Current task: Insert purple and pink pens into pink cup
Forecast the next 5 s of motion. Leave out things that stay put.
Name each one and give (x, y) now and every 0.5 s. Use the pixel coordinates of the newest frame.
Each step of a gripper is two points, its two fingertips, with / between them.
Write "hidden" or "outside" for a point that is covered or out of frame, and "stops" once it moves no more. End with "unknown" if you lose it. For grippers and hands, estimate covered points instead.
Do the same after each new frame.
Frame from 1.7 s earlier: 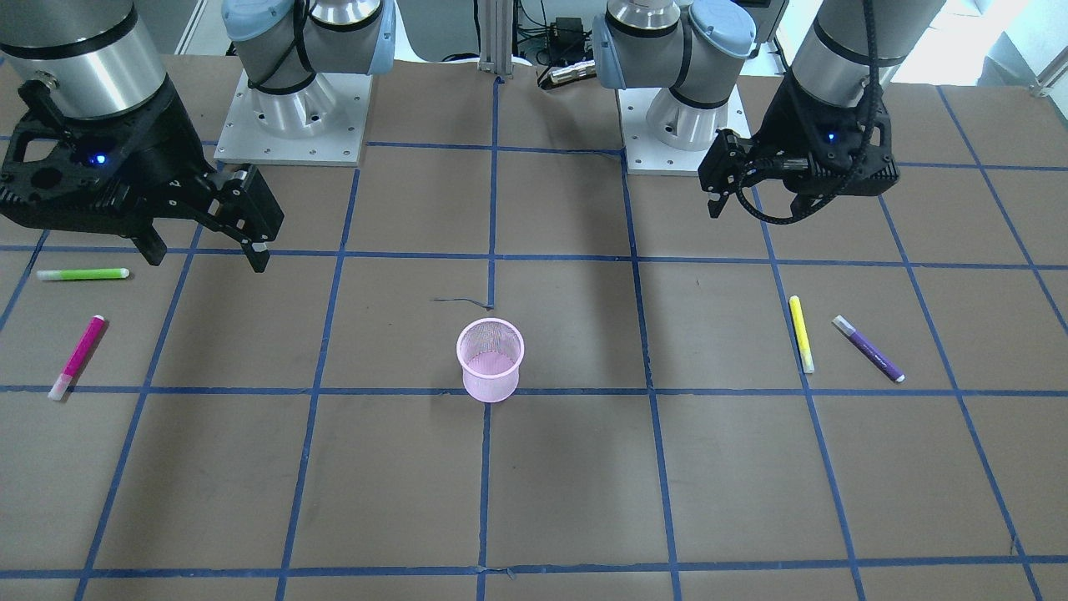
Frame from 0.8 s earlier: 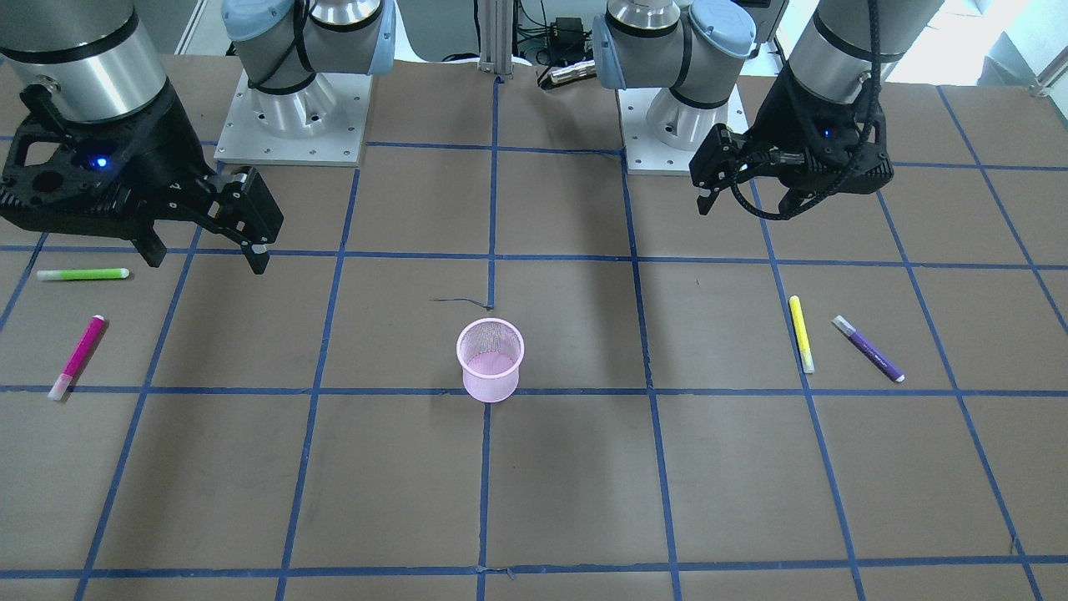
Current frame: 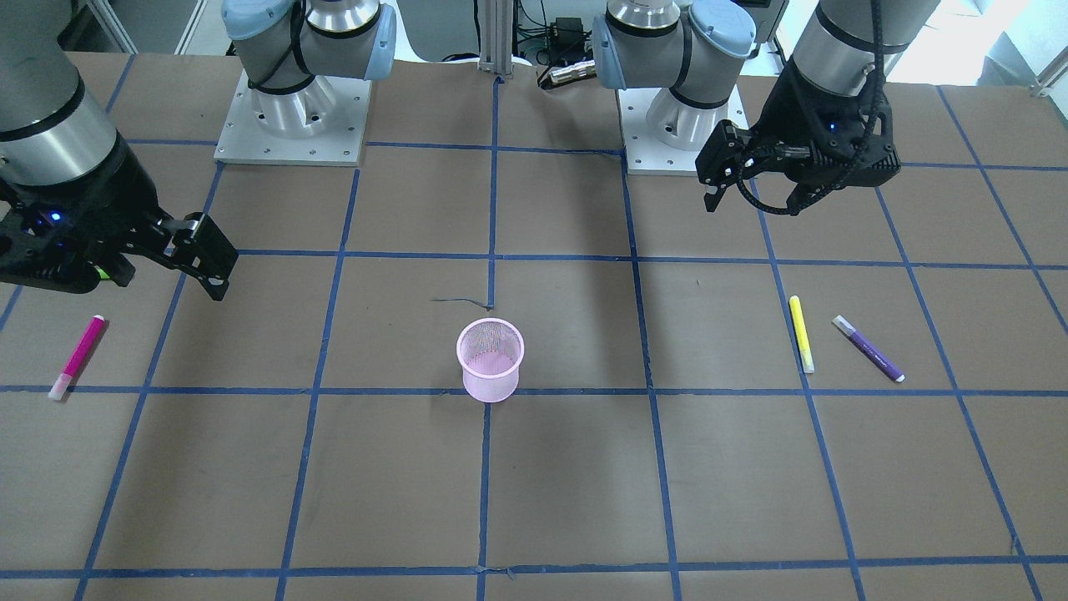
pink pen: (77, 357) (77, 357) (77, 357) (77, 357) (77, 357) (77, 357) (69, 357) (52, 356) (35, 356) (99, 384) (252, 397)
robot's left gripper: (785, 212)/(710, 208) (812, 222)/(739, 224) (884, 233)/(823, 247) (955, 258)/(904, 279) (967, 304)/(920, 325) (948, 329)/(904, 351) (932, 341)/(892, 364) (924, 349)/(884, 372) (917, 353)/(878, 376) (912, 357)/(875, 379) (903, 363)/(877, 378)
robot's right gripper: (221, 293)/(134, 280) (211, 290)/(125, 278) (123, 308)/(48, 300) (104, 322)/(40, 314) (114, 322)/(55, 313) (114, 327)/(60, 319) (106, 332)/(68, 326) (90, 333)/(78, 331) (64, 330)/(52, 328) (118, 354)/(105, 352) (275, 381)/(262, 378)

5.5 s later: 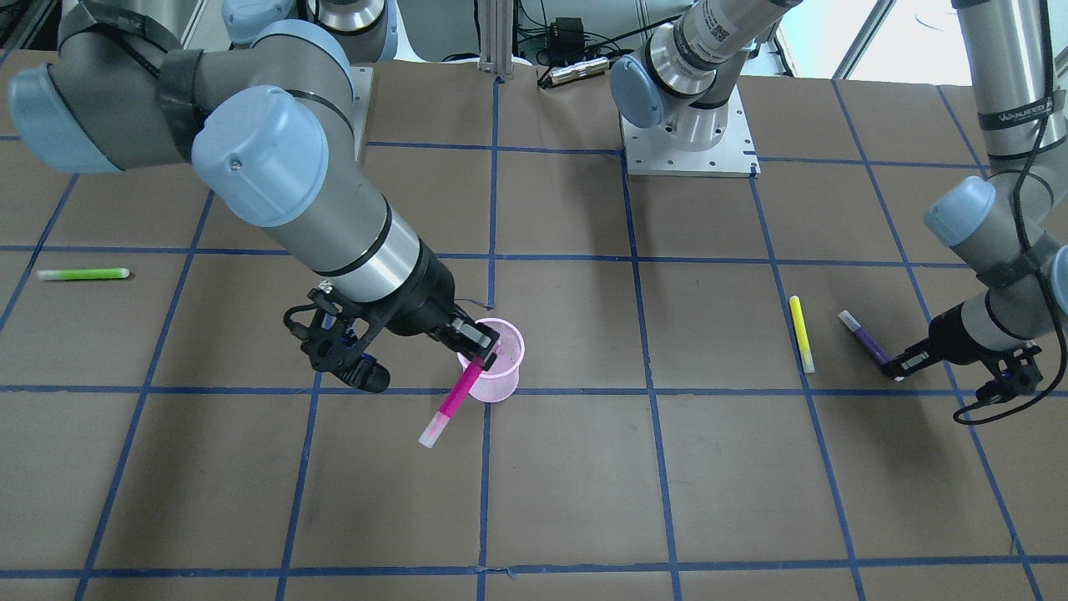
pink pen: (456, 397) (488, 360) (521, 322) (520, 319) (510, 326) (502, 341) (497, 357) stops
purple pen: (871, 346) (904, 343) (936, 340) (901, 360) (849, 386) (809, 400) (769, 402) (695, 394) (621, 385) (558, 374) (521, 363)
robot's left gripper: (891, 368)/(884, 372) (912, 365)/(905, 369) (962, 362)/(953, 366) (948, 387)/(936, 391) (877, 416)/(864, 420) (827, 431)/(814, 435) (806, 431)/(793, 434) (748, 432)/(735, 436) (644, 418)/(631, 421) (581, 394)/(568, 397) (535, 385)/(523, 389)
robot's right gripper: (481, 363)/(470, 357) (554, 322)/(547, 313) (554, 298)/(549, 289) (546, 298)/(541, 290) (532, 310)/(527, 301) (528, 311)/(523, 302) (518, 339)/(498, 302) (396, 396)/(368, 359) (288, 393)/(234, 356) (251, 333)/(173, 299) (268, 301)/(190, 273)

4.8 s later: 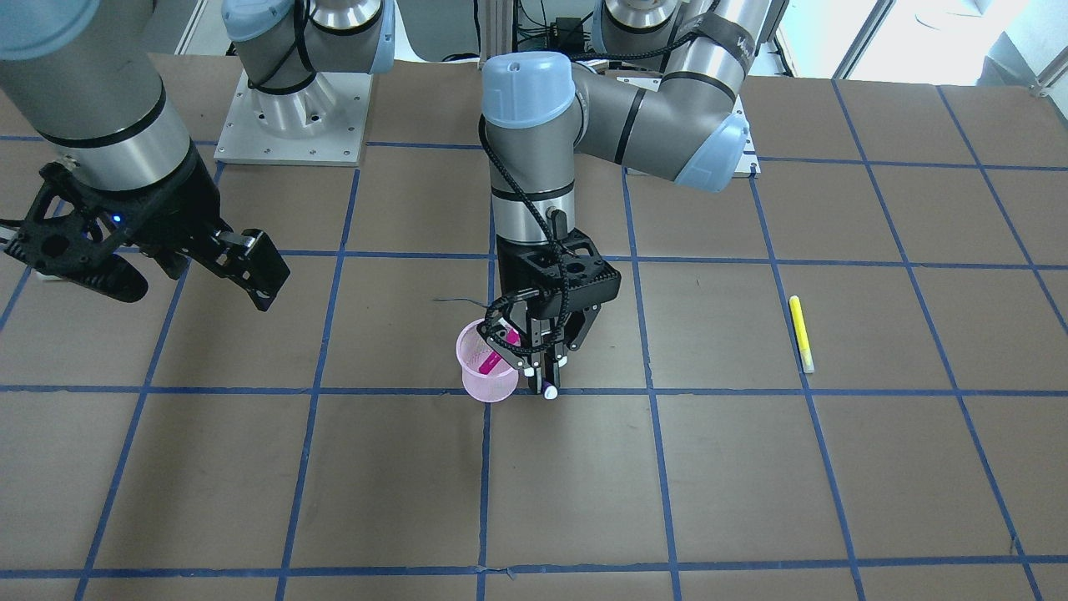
purple pen: (526, 364) (512, 362) (499, 361) (496, 360) (494, 359) stops
robot's left gripper: (550, 386)/(538, 390) (523, 387)/(511, 391) (520, 379)/(509, 384) (516, 376)/(505, 380) (512, 376)/(502, 380) (511, 375)/(495, 381) (524, 362)/(472, 379) (570, 347)/(502, 367) (677, 329)/(602, 344) (743, 297)/(666, 302) (785, 269)/(707, 269)
robot's right gripper: (264, 303)/(184, 274) (270, 301)/(195, 273) (276, 304)/(204, 278) (274, 305)/(203, 279) (270, 307)/(199, 280) (259, 308)/(188, 280) (258, 308)/(187, 281) (258, 308)/(187, 281) (258, 308)/(187, 281) (264, 296)/(186, 276) (277, 244)/(191, 233)

